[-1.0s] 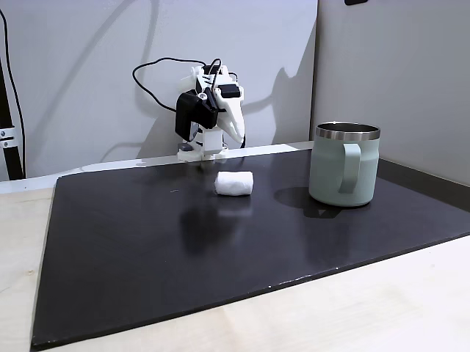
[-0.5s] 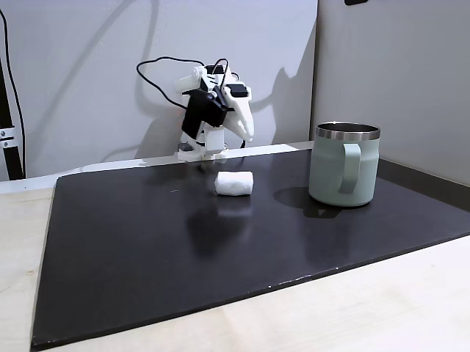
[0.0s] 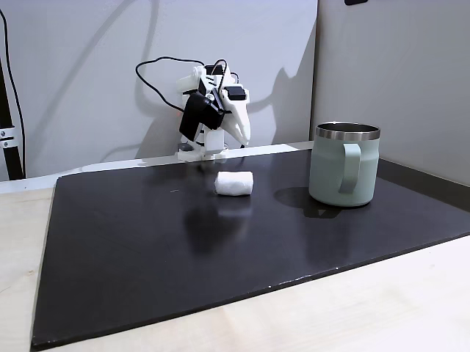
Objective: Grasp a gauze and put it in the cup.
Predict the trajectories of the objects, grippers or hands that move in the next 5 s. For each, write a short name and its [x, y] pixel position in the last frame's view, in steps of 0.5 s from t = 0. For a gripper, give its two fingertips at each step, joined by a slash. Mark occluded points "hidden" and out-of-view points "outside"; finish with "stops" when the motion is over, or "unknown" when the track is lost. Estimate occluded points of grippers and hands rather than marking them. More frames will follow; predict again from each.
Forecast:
white gauze roll: [234, 183] [234, 183] [234, 183] [234, 183] [234, 183] [234, 181] [233, 163] [251, 109] [283, 93] [323, 99] [345, 106]
white robot gripper: [248, 144]/[244, 144] [244, 119]/[239, 117] [239, 137]/[234, 132] [235, 155]/[229, 146] [232, 187]/[228, 176] [233, 194]/[231, 186] [231, 175]/[229, 168] [250, 119]/[246, 114] [286, 103]/[278, 100] [327, 109]/[315, 106] [351, 116]/[336, 112]

